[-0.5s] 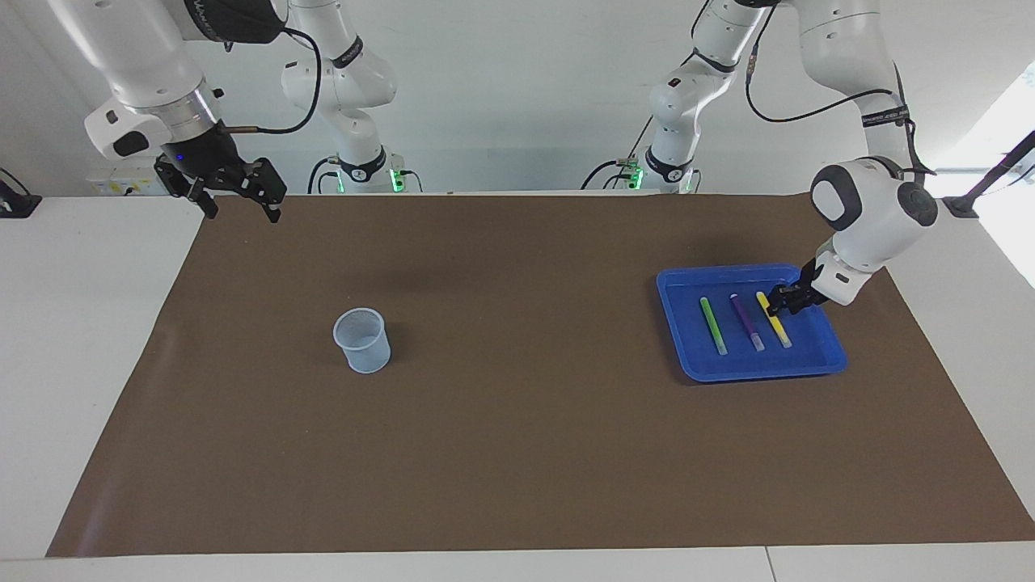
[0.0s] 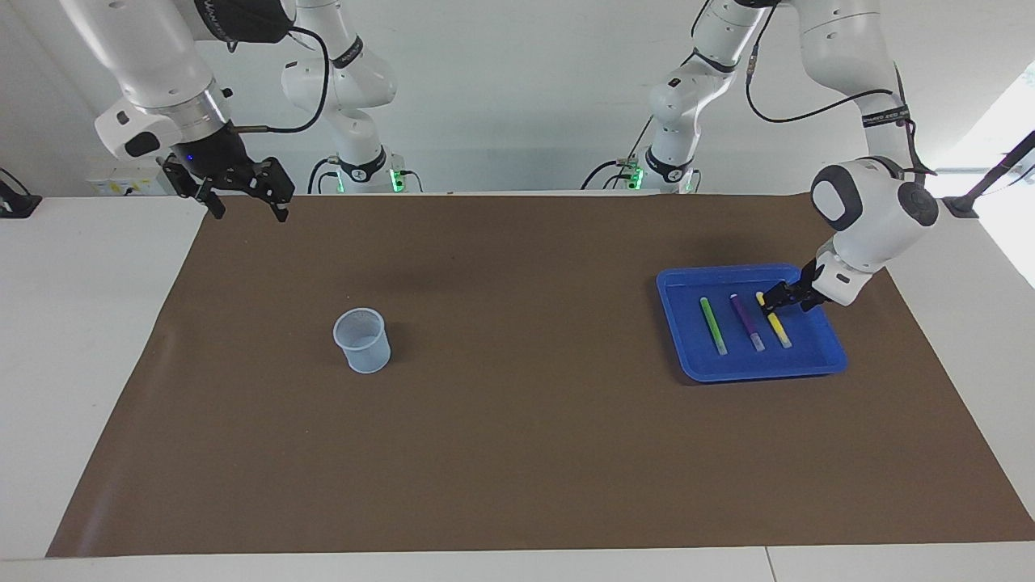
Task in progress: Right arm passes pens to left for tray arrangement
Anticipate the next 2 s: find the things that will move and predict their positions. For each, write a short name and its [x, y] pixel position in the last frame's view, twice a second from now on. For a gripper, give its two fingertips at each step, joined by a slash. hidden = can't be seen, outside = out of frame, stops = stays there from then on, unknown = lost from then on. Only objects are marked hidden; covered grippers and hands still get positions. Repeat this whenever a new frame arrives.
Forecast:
robot's left gripper: [769, 313]/[805, 308] [770, 318]/[809, 314] [747, 288]/[791, 282] [740, 197]/[793, 192] [747, 203]/[798, 198]

